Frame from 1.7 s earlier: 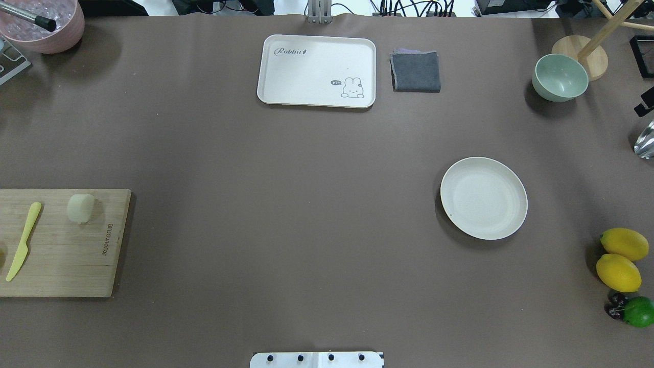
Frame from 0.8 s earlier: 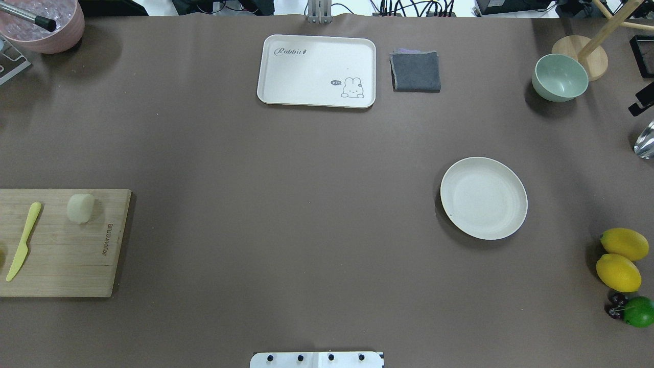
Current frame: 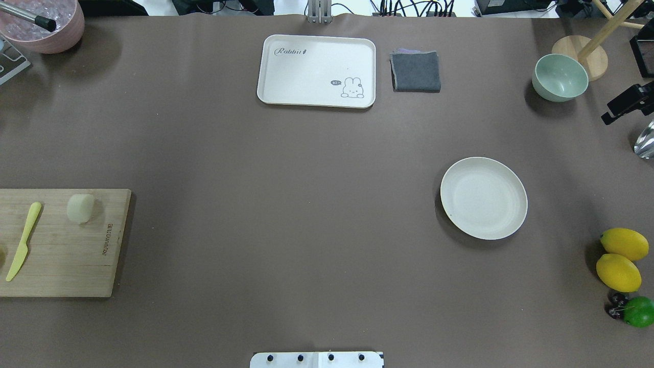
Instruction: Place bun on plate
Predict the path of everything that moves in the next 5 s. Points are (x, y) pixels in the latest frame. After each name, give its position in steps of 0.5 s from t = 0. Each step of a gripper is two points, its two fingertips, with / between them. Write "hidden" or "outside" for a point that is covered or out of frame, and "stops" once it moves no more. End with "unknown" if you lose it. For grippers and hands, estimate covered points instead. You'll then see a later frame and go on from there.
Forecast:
round cream plate: (483, 198) (483, 198) (483, 198) (483, 198) (483, 198) (483, 198) (485, 201) (487, 206) (432, 189) (350, 203) (318, 209)
robot's left gripper: outside outside outside outside outside outside outside outside outside outside/(16, 151) (28, 181)/(69, 178)
robot's right gripper: (607, 121)/(643, 112) (587, 129)/(620, 117) (589, 131)/(622, 120) (575, 133)/(608, 123) (531, 164)/(554, 155) (516, 182)/(544, 170) (510, 194)/(531, 184) (516, 191)/(518, 190) (469, 178)/(471, 178) (390, 197)/(392, 197) (358, 206)/(359, 206)

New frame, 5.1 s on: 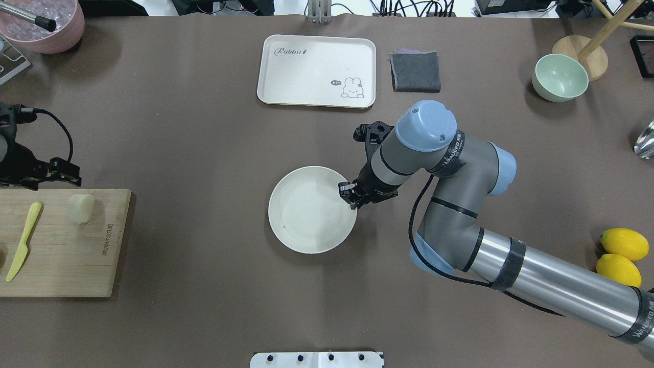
pale steamed bun: (81, 209) (81, 209) (81, 209) (81, 209) (82, 209) (100, 209) (187, 205) (273, 202) (296, 201) (304, 206) (307, 208)
robot's left gripper: (36, 184)/(76, 181) (63, 194)/(103, 191) (63, 198)/(102, 195) (67, 208)/(101, 205) (75, 212)/(96, 211) (89, 209)/(105, 208) (184, 199)/(200, 195) (269, 202)/(285, 198) (286, 200)/(301, 196) (296, 209)/(311, 205) (297, 210)/(316, 205)
robot's right gripper: (354, 206)/(356, 206) (351, 207)/(353, 207) (349, 208)/(351, 208) (341, 207)/(356, 207) (331, 203)/(366, 204) (335, 194)/(370, 196) (401, 142)/(435, 148) (517, 128)/(548, 130) (581, 149)/(611, 146) (598, 158)/(629, 154) (599, 159)/(630, 156)

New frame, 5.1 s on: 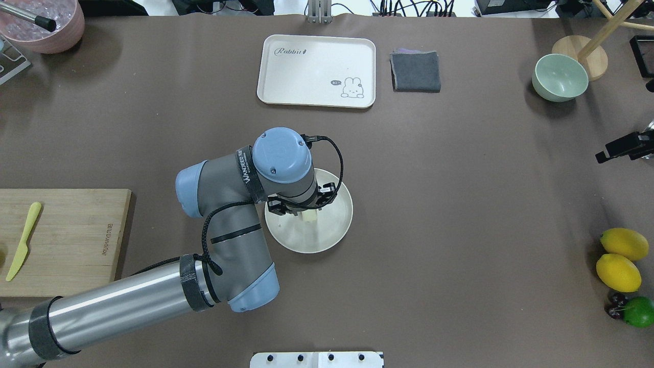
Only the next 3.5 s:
robot's left gripper: (296, 210)/(316, 205) (275, 181)/(313, 171) (140, 120)/(182, 119) outside/(7, 100) outside outside outside outside
robot's right gripper: (599, 159)/(630, 156) (596, 156)/(627, 153) (605, 127)/(637, 126) (625, 128)/outside (644, 128)/outside outside outside outside

